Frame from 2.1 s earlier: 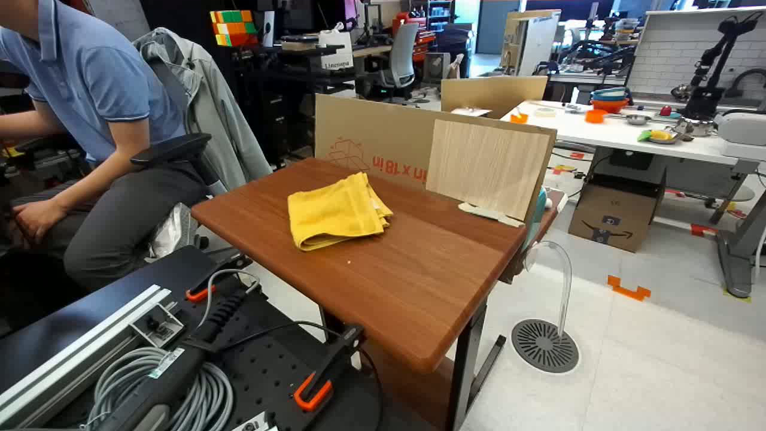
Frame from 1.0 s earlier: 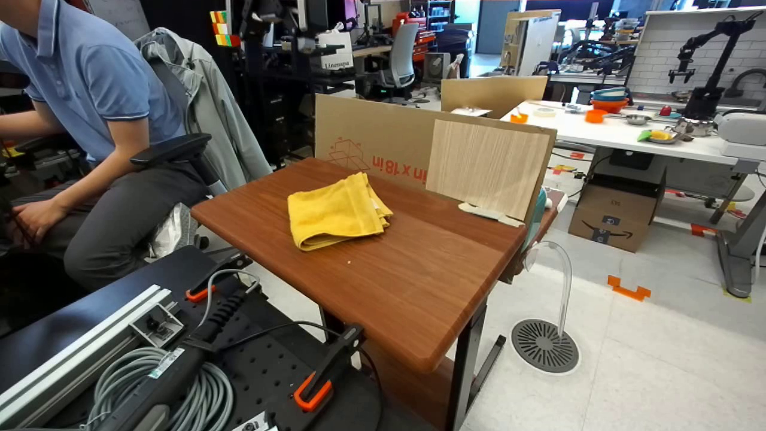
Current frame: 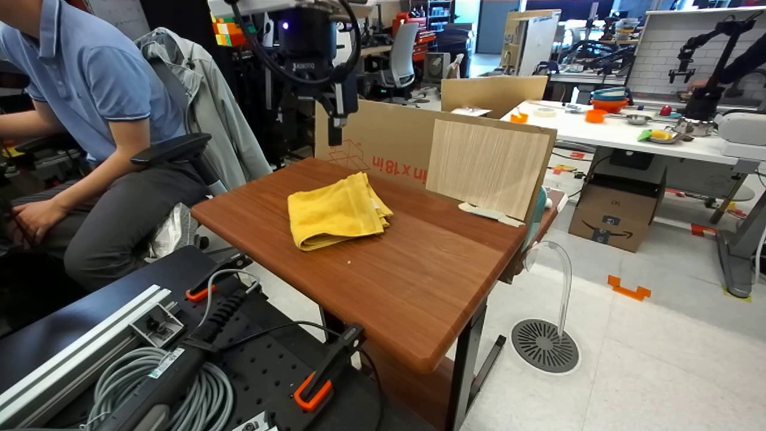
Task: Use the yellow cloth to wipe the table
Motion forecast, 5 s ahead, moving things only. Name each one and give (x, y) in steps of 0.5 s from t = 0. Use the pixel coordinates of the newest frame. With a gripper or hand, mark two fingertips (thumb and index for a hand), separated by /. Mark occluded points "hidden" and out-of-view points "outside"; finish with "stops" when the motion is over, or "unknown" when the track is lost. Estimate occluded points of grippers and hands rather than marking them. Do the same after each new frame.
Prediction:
yellow cloth: (339, 212) (339, 212) (339, 212) (339, 212) (339, 212) (338, 212) (332, 214) (313, 216) (276, 217) (272, 214) (307, 203)
gripper: (335, 144)/(293, 138) (328, 206)/(288, 197) (334, 223)/(294, 215) (332, 201)/(294, 196) (349, 209)/(313, 202) (347, 213)/(311, 206) (341, 236)/(307, 228) (330, 239)/(292, 235) (284, 233)/(243, 239) (287, 226)/(247, 234) (321, 219)/(287, 218)

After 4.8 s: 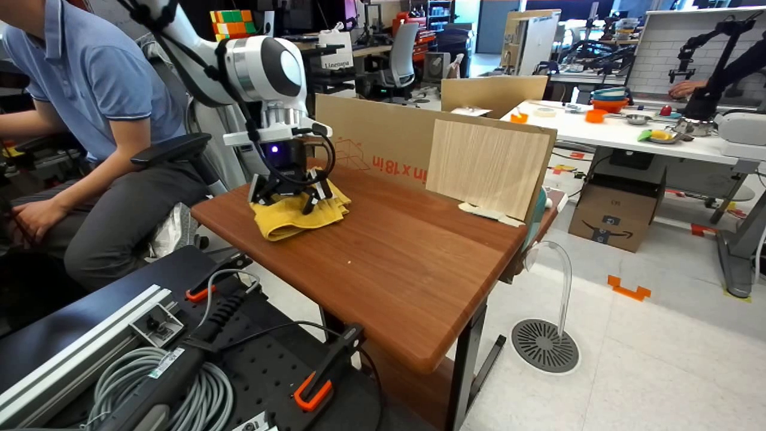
yellow cloth: (299, 207) (318, 197) (326, 188) (365, 196) (384, 201) (395, 192) (400, 194) (409, 222) (418, 251) (397, 260) (345, 244)
seated person's hand: (13, 210)/(24, 237) (13, 210)/(24, 237) (13, 210)/(24, 237) (13, 210)/(24, 237) (13, 210)/(24, 237) (13, 210)/(24, 237) (14, 210)/(24, 237) (20, 211)/(24, 234) (26, 211)/(24, 231) stops
gripper: (311, 223)/(275, 224) (324, 212)/(293, 210) (332, 203)/(304, 200) (370, 213)/(341, 207) (389, 217)/(358, 212) (401, 208)/(373, 201) (403, 217)/(378, 207) (403, 248)/(379, 233) (427, 285)/(407, 262) (394, 291)/(371, 269) (341, 264)/(313, 253)

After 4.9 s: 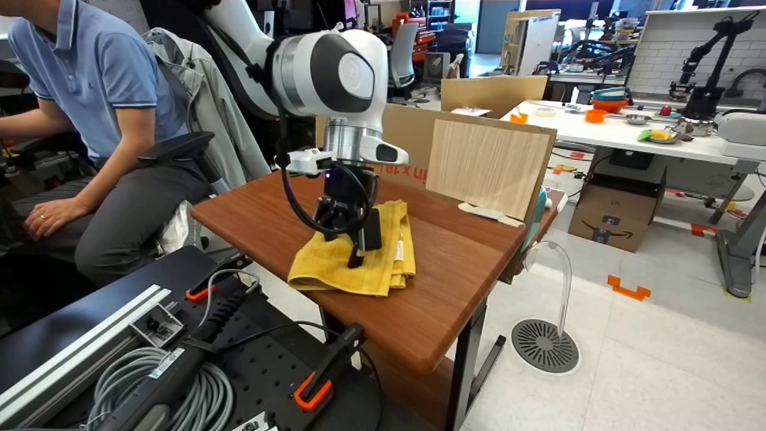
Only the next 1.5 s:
yellow cloth: (358, 251) (312, 225) (285, 207) (285, 195)
gripper: (355, 274)/(328, 259) (315, 237)/(283, 238) (295, 208)/(261, 223) (294, 194)/(262, 210)

